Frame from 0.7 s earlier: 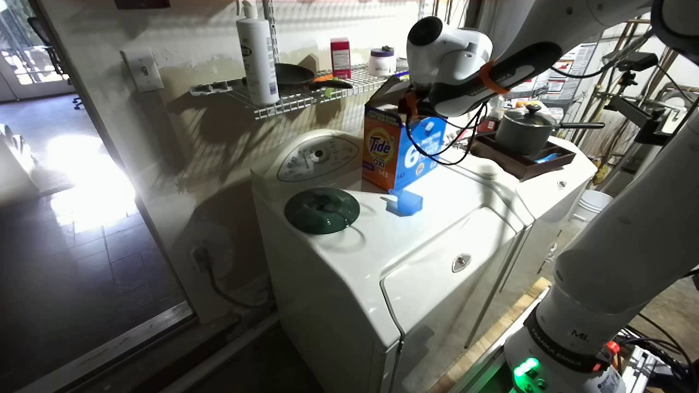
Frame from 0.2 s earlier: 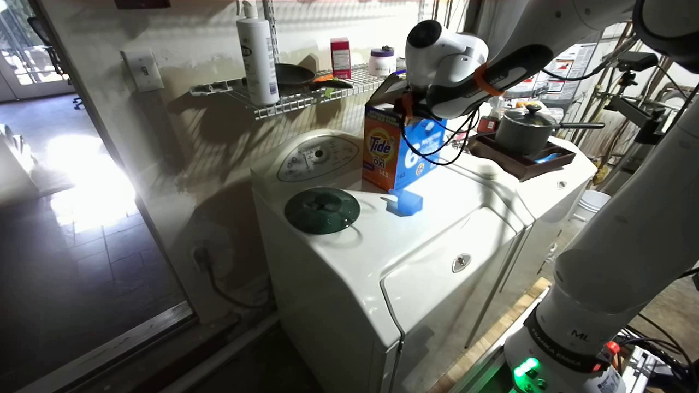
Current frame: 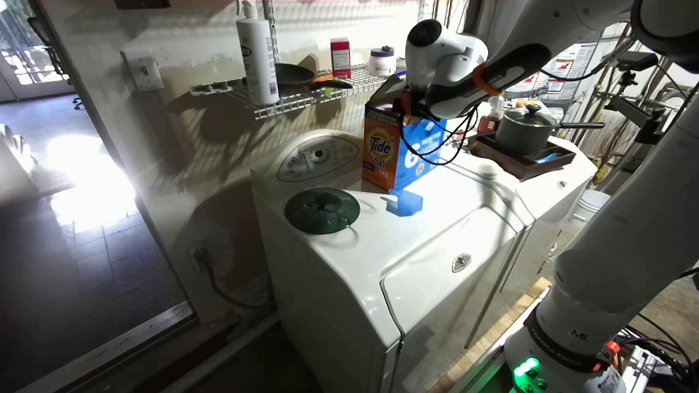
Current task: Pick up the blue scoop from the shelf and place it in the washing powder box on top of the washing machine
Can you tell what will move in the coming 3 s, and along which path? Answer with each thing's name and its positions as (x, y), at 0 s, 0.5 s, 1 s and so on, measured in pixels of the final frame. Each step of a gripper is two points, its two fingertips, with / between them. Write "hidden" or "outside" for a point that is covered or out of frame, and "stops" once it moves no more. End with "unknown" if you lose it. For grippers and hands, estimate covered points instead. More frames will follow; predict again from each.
gripper: (424, 113)/(421, 112) (430, 112)/(414, 108) (443, 111)/(417, 107) (452, 108)/(424, 109) (450, 99)/(421, 100) (445, 81)/(415, 80) (428, 71)/(399, 63)

